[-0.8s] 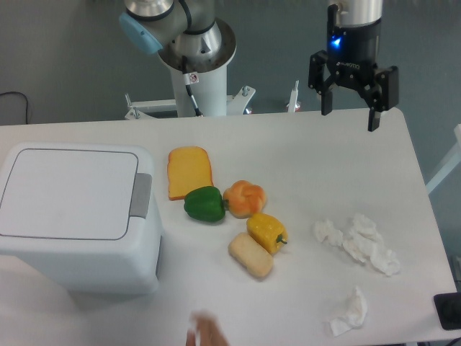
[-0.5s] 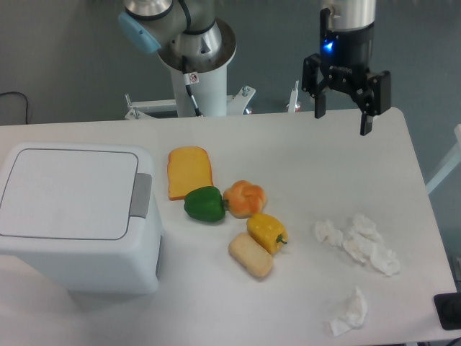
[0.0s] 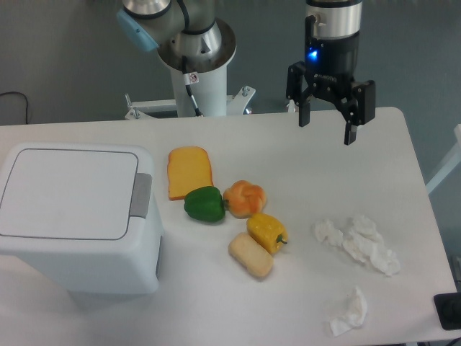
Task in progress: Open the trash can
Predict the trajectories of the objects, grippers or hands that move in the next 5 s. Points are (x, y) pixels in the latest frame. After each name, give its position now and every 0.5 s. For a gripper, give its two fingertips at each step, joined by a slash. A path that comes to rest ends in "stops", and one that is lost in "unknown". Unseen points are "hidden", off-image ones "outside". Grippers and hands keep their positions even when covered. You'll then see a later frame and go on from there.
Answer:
gripper: (346, 143)/(304, 125) (334, 152)/(285, 139) (311, 165)/(259, 154) (291, 173)/(236, 172) (266, 180)/(213, 180) (248, 185)/(196, 185) (236, 191)/(183, 190) (233, 192)/(181, 190) (227, 193)/(174, 191) (218, 197)/(165, 194) (206, 203)/(154, 200)

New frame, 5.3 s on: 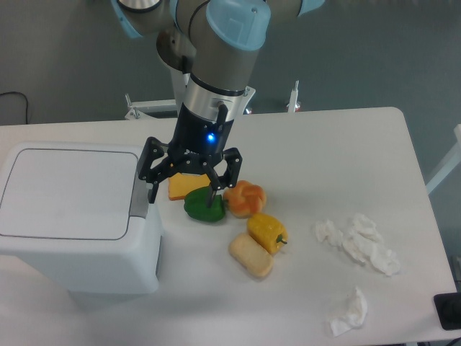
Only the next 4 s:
white trash can lid: (69, 193) (69, 193) (69, 193) (69, 193) (69, 193) (69, 193) (69, 193) (69, 193) (12, 163)

